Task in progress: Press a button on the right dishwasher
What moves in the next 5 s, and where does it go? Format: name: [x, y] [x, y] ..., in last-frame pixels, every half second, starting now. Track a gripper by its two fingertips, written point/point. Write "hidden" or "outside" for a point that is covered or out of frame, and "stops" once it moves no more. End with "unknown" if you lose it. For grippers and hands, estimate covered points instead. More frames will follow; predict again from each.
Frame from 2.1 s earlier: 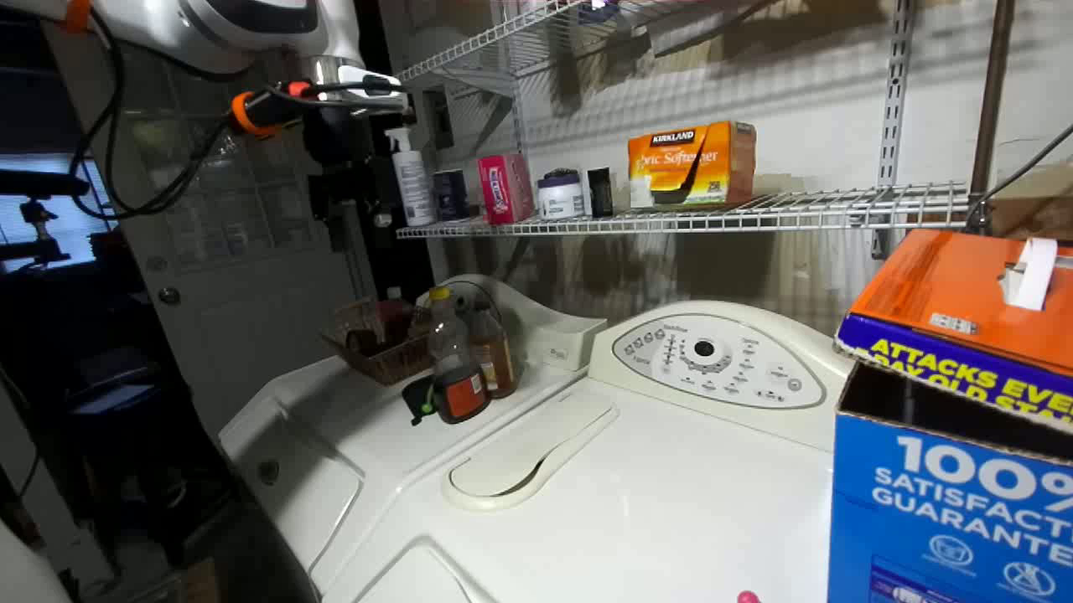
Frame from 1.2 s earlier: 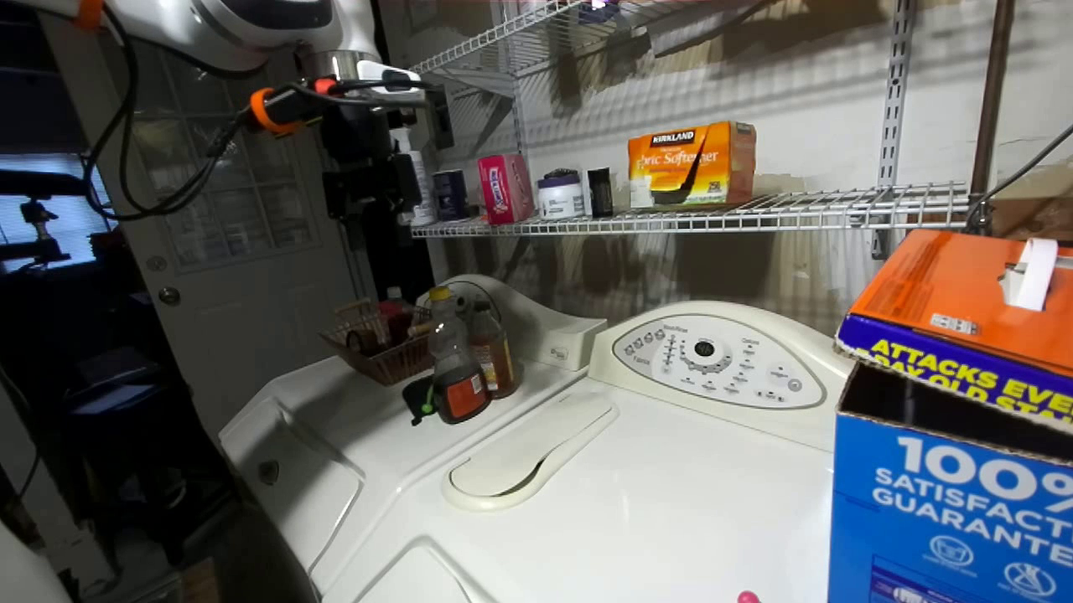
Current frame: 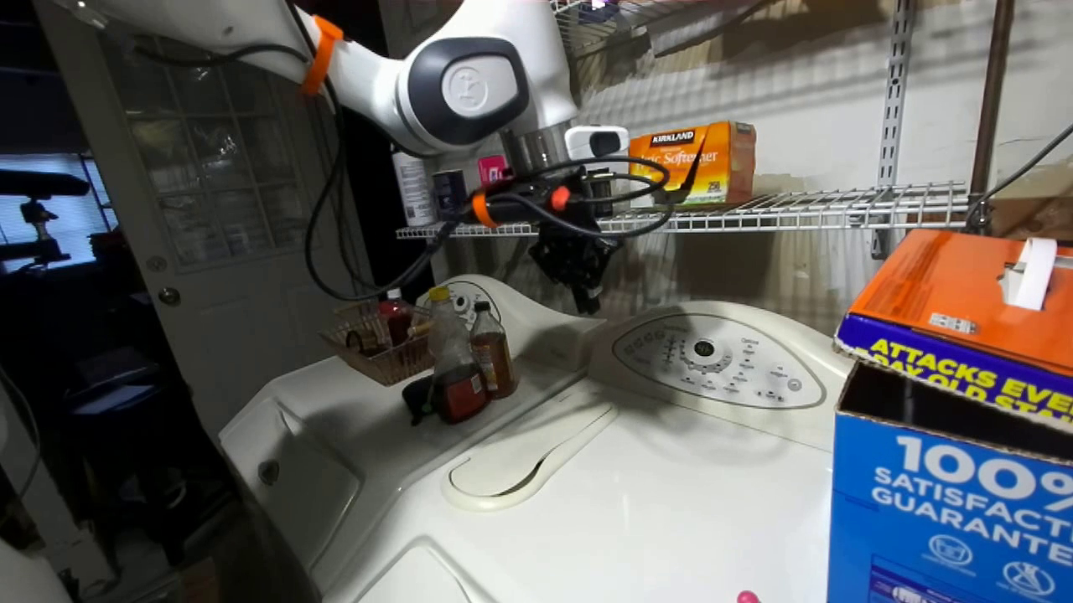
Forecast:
gripper: [597, 312]/[588, 311] [654, 337]/[654, 337] [659, 333]/[658, 333] [659, 334]/[659, 334] [679, 345]/[679, 345] [712, 370]/[711, 370] [727, 380]/[726, 380] [736, 388]/[736, 387] [742, 397]/[741, 397] [756, 396]/[756, 396] [759, 398]/[758, 398]

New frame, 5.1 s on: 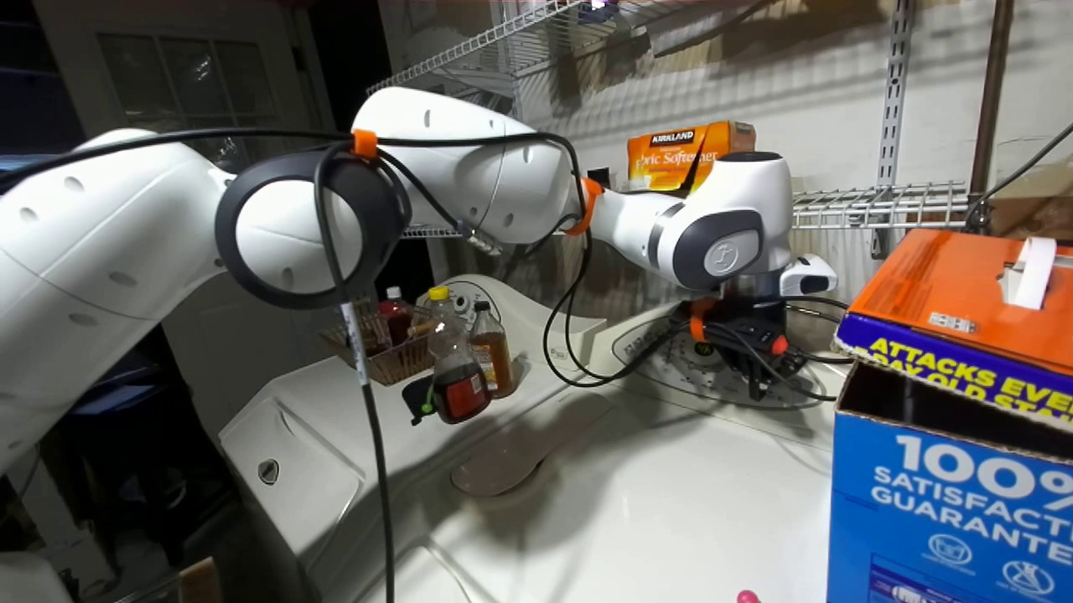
gripper: [759, 399]/[759, 399] [761, 400]/[761, 400] [756, 401]/[756, 401] [756, 400]/[756, 400] [761, 402]/[761, 401] [760, 403]/[760, 403] [760, 403]/[760, 403] [761, 402]/[761, 402] [761, 398]/[760, 398] [749, 361]/[738, 359] [723, 369]/[679, 355]

